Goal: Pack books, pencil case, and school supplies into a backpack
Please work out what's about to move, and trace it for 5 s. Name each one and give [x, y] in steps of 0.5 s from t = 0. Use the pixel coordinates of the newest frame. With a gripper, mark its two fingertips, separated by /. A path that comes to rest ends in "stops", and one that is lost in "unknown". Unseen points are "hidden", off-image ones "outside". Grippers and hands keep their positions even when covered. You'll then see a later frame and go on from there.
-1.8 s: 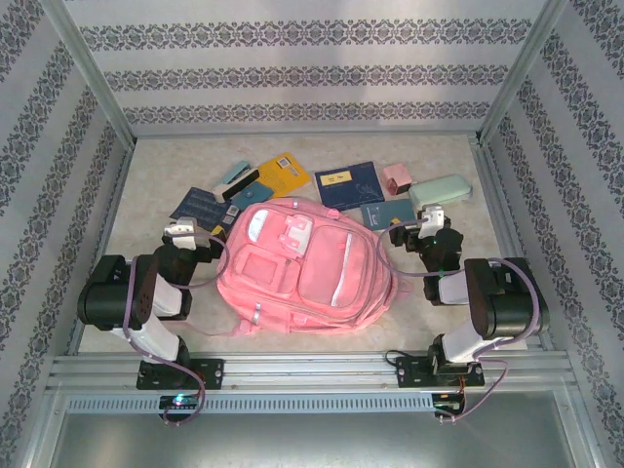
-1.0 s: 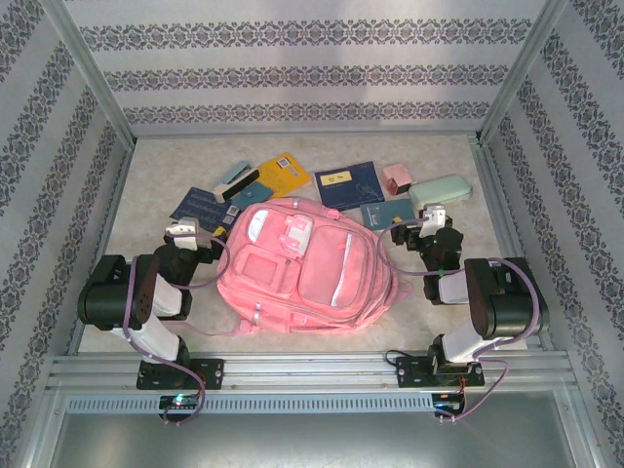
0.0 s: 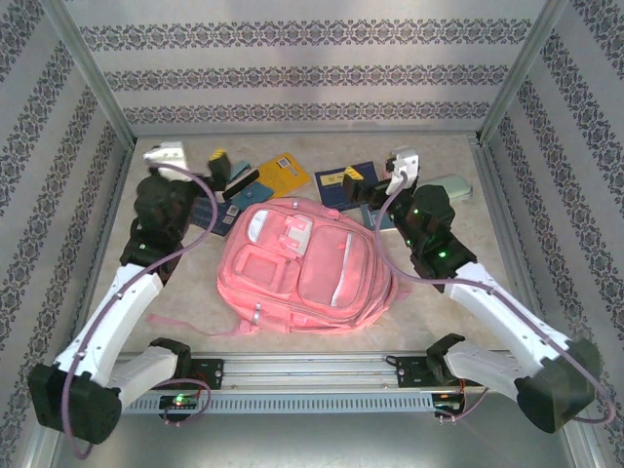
pink backpack: [305, 266] [305, 266] [305, 266] [303, 261] [301, 256] [298, 251] [293, 239] [290, 239] [282, 241] [276, 254] [268, 267]
robot's left gripper: [165, 153]/[202, 140] [192, 190]/[230, 177] [204, 249]/[239, 233] [204, 291]/[231, 277] [214, 275]/[240, 262] [203, 228]/[235, 214] [297, 209]/[331, 213] [318, 203]/[336, 209] [318, 216]/[318, 216] [291, 240]/[291, 240] [280, 245]/[280, 246]
robot's right gripper: [348, 169]/[385, 157] [376, 197]/[409, 206] [375, 232]/[400, 242] [378, 265]/[389, 270] [377, 259]/[377, 259] [364, 228]/[364, 229] [348, 201]/[348, 202] [344, 193]/[344, 194] [351, 176]/[362, 196] [365, 194]/[379, 215] [314, 208]/[325, 224]

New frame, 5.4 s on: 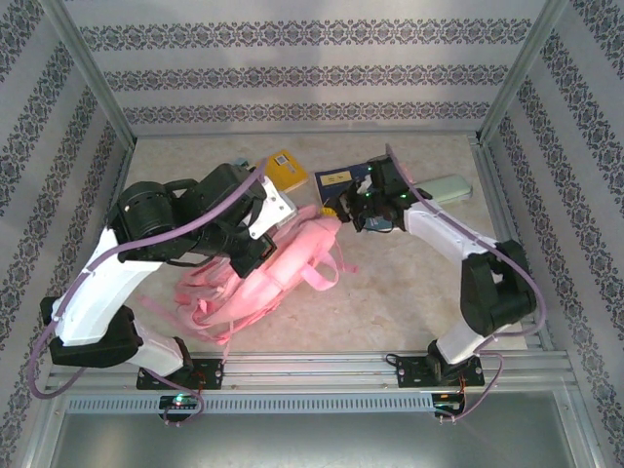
pink backpack: [257, 269] [293, 251] [302, 246] [312, 242] [302, 260] [304, 258] [308, 237] [315, 170] [323, 154] [315, 202] [295, 225]
navy notebook with yellow label: [349, 186] [349, 186] [349, 181] [349, 176] [349, 176] [349, 176] [349, 176] [349, 176] [349, 176] hidden [351, 173]
robot's left gripper: [267, 229]/[268, 229] [251, 167]/[251, 167] [305, 129]/[305, 130] [291, 224]/[291, 224] [275, 268]/[275, 268] [278, 271]/[278, 271] [255, 224]/[255, 224] [226, 129]/[227, 129] [239, 131]/[241, 131] [223, 175]/[240, 172] [202, 219]/[220, 211]
robot's right gripper: [321, 211]/[322, 212] [350, 132]/[350, 133] [391, 144]/[401, 158] [414, 177]/[428, 190] [371, 227]/[388, 242] [365, 249]/[377, 279] [361, 219]/[361, 220] [382, 97]/[382, 99] [383, 143]/[383, 145] [372, 209]/[373, 210] [340, 264]/[354, 272]

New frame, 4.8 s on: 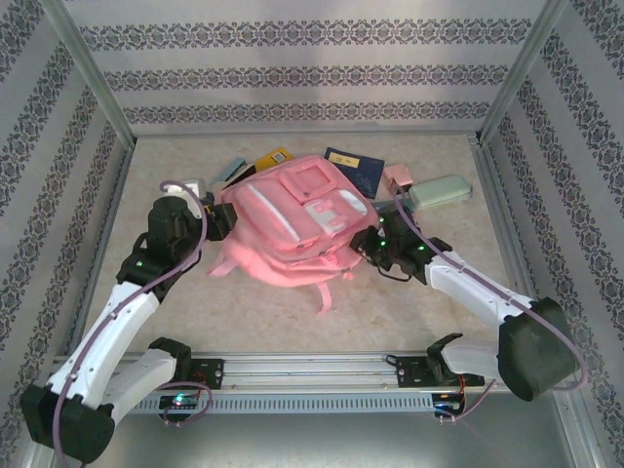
pink backpack: [296, 220] [292, 231] [289, 238] [289, 239] [289, 240] [281, 224] [276, 211] [279, 216] [282, 220] stops
robot's left gripper: [203, 203]/[220, 196] [197, 222]/[217, 213] [208, 268]/[220, 259] [219, 271]/[229, 264] [216, 261]/[226, 255] [215, 252]/[231, 246] [241, 267]/[253, 266] [237, 258]/[245, 262] [261, 270]/[267, 274] [261, 268]/[267, 271] [264, 267]/[268, 269]
robot's right gripper: [351, 245]/[357, 250] [341, 265]/[356, 268] [293, 247]/[307, 245] [282, 257]/[298, 252] [285, 254]/[286, 254] [279, 218]/[280, 219] [274, 195]/[275, 196] [281, 207]/[282, 208] stops

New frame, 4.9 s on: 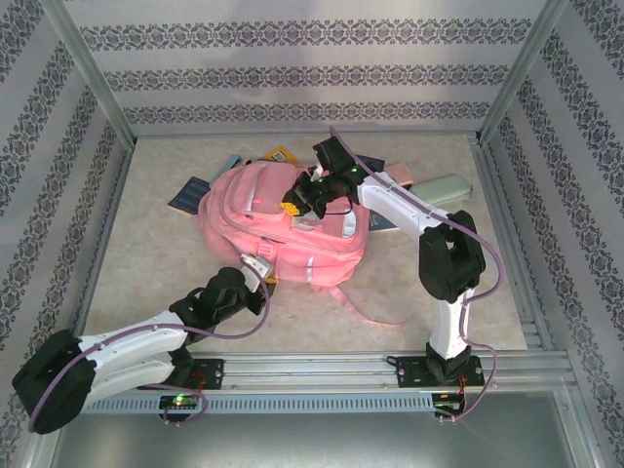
robot's left gripper: [262, 267]/[268, 269] [264, 264]/[264, 264] [252, 262]/[252, 262] [261, 266]/[261, 266] [271, 272]/[278, 275] [274, 269]/[283, 273] [276, 268]/[276, 268] [265, 266]/[265, 266] [265, 272]/[275, 274] [270, 271]/[283, 274] [276, 268]/[277, 268]
robot's right gripper: [282, 207]/[283, 208] [282, 208]/[283, 209] [287, 209]/[288, 209] [294, 212]/[295, 213] [293, 209]/[294, 210] [292, 211]/[293, 211] stops

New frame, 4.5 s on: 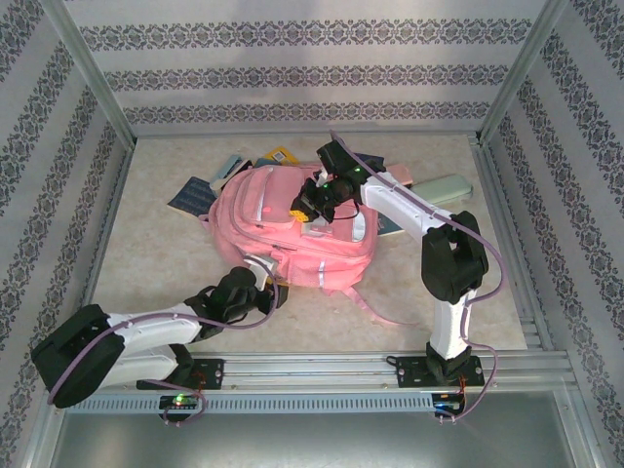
pink backpack: [293, 227] [293, 228] [293, 228] [298, 229] [299, 231] [297, 232] [306, 232] [313, 232] [319, 230] [326, 229] [328, 226]
robot's left gripper: [270, 271]/[283, 274] [276, 268]/[277, 268] [265, 265]/[266, 265] [246, 257]/[246, 257] [235, 255]/[235, 255] [218, 252]/[219, 252] [244, 263]/[244, 263] [271, 279]/[271, 279] [293, 276]/[293, 276] [316, 269]/[317, 269] [316, 267]/[316, 267]
robot's right gripper: [291, 214]/[292, 215] [291, 215]/[292, 216] [292, 216]/[293, 217] [298, 216]/[300, 216] [301, 222]/[302, 222] [301, 226]/[303, 225] [315, 211]/[316, 211] [328, 185]/[343, 184] [352, 249]/[362, 261] [339, 248]/[343, 262] [345, 251]/[346, 252]

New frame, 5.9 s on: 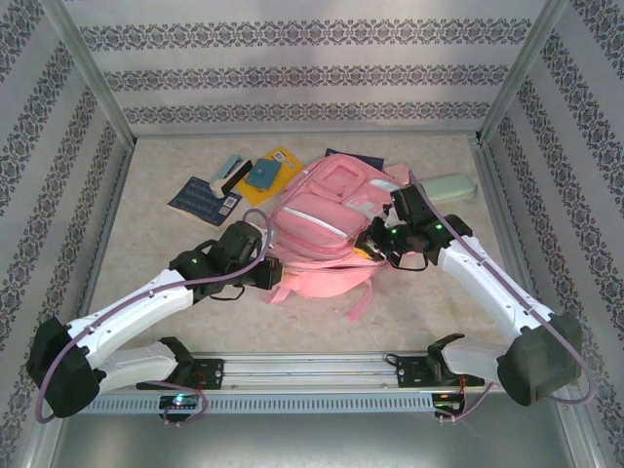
pink backpack: [336, 224] [345, 226] [354, 228] [361, 229] [358, 228] [342, 231] [329, 232] [329, 221] [330, 218] stops
black and white board eraser: [231, 177] [231, 177] [231, 177] [231, 177] [231, 177] [231, 177] [230, 176] [223, 171] [222, 168] stops
light blue stapler: [227, 168] [227, 168] [227, 168] [227, 168] [227, 168] [227, 168] [226, 166] [222, 159] stops
navy notebook with yellow label: [351, 173] [351, 173] [351, 173] [351, 173] [351, 173] [350, 172] [350, 170] [347, 160] [345, 157] stops
robot's left gripper: [276, 259]/[276, 259] [317, 266]/[317, 266] [341, 267]/[341, 267] [340, 267]/[340, 268] [306, 258]/[306, 258] [278, 238]/[278, 238] [274, 263]/[275, 263] [334, 259]/[334, 259] [349, 252]/[350, 252] [352, 252]/[352, 252] [343, 255]/[343, 255]
robot's right gripper: [355, 248]/[356, 249] [357, 244]/[368, 255] [369, 273]/[379, 291] [374, 268]/[374, 269] [378, 258]/[378, 259] [364, 228]/[365, 229] [323, 196]/[324, 197] [365, 213]/[383, 222] [371, 247]/[384, 264] [358, 236]/[366, 250] [365, 249]/[366, 250]

